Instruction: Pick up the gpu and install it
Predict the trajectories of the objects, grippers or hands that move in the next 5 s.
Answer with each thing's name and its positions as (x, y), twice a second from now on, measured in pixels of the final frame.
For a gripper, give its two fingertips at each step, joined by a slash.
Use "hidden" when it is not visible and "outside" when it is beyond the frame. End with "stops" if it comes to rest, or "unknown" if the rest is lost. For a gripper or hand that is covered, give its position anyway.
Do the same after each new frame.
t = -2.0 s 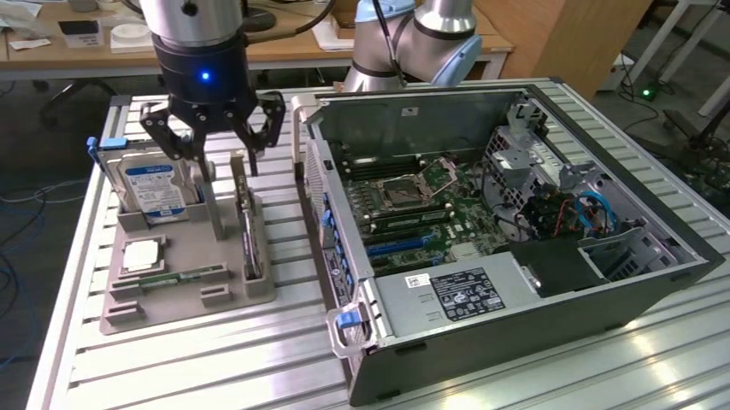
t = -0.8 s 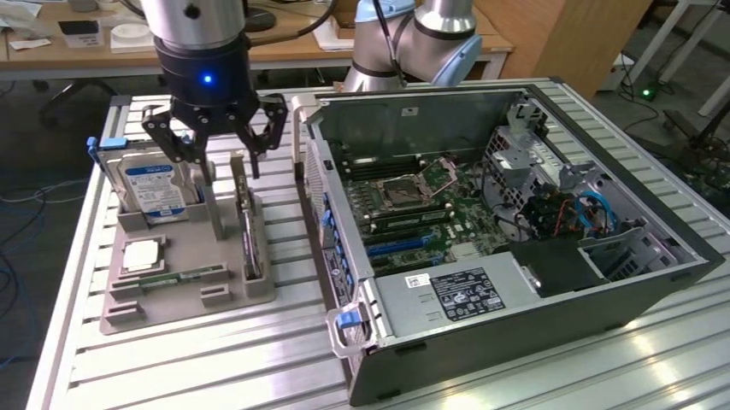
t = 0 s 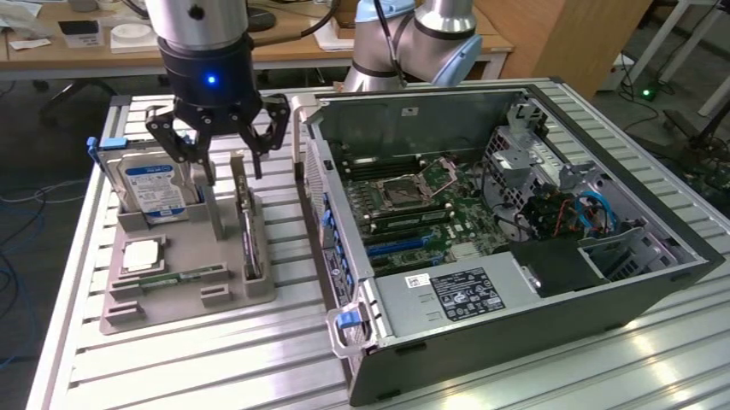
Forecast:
gripper: (256, 176)/(214, 181) (258, 177)/(216, 183) (259, 180)/(217, 186) (259, 184)/(218, 190) (260, 188)/(218, 194) (260, 195)/(219, 201) (261, 200)/(219, 207) (262, 204)/(220, 211) (262, 207)/(221, 214) stops

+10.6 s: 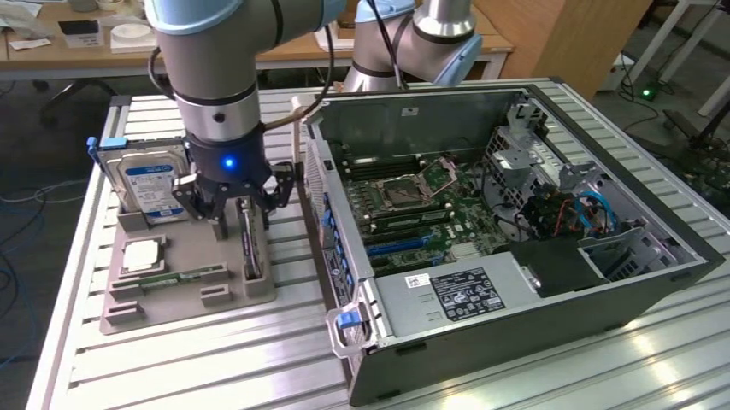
gripper: (264, 226)/(227, 232) (265, 230)/(228, 236) (265, 234)/(229, 239) (265, 237)/(229, 242) (263, 238)/(234, 242) (261, 238)/(236, 242) (258, 239)/(239, 242) stops

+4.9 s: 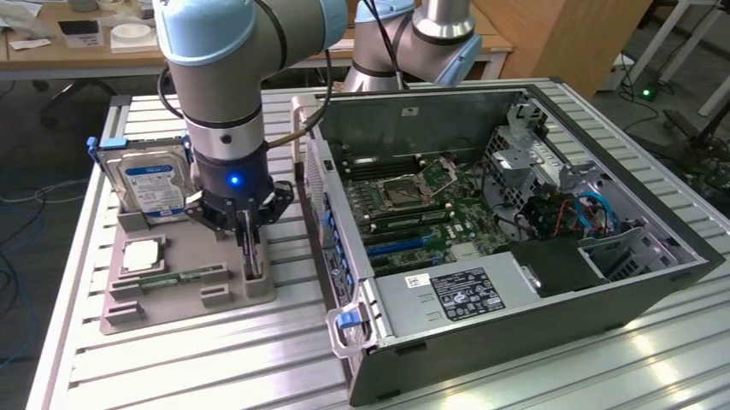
graphics card: (246, 221) (246, 221) (246, 217) (244, 212) (242, 206) (241, 200) (240, 194) (238, 186) (237, 178) (236, 170) (234, 162)
gripper: (255, 240)/(242, 242) (255, 239)/(242, 241) (254, 235)/(241, 237) (253, 229)/(240, 231) (252, 223)/(239, 224) (251, 217)/(238, 219) (250, 210)/(236, 212) (249, 204)/(235, 205) (248, 196)/(233, 197) (246, 187)/(231, 189) (244, 178)/(229, 179)

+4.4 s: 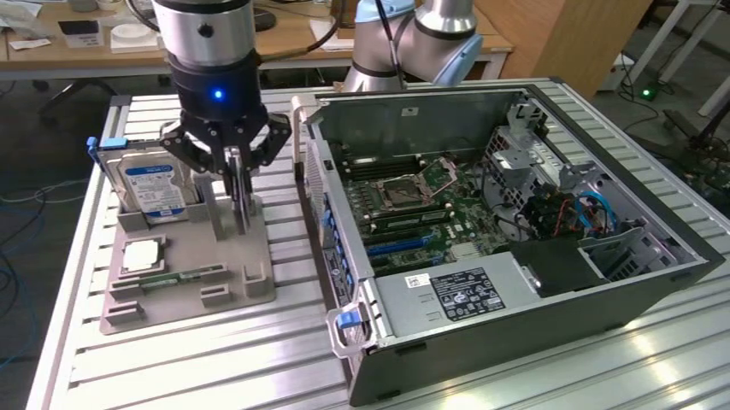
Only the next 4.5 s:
graphics card: (236, 172) (235, 164) (233, 156) (232, 148) (231, 139) (229, 131) (228, 122) (226, 113) (225, 107) (224, 106)
gripper: (246, 189)/(232, 190) (245, 180)/(230, 181) (243, 170)/(228, 171) (242, 160)/(226, 162) (240, 152)/(224, 154) (239, 144)/(222, 145) (238, 135)/(221, 136) (236, 126)/(219, 128) (235, 119)/(217, 120) (235, 119)/(217, 120)

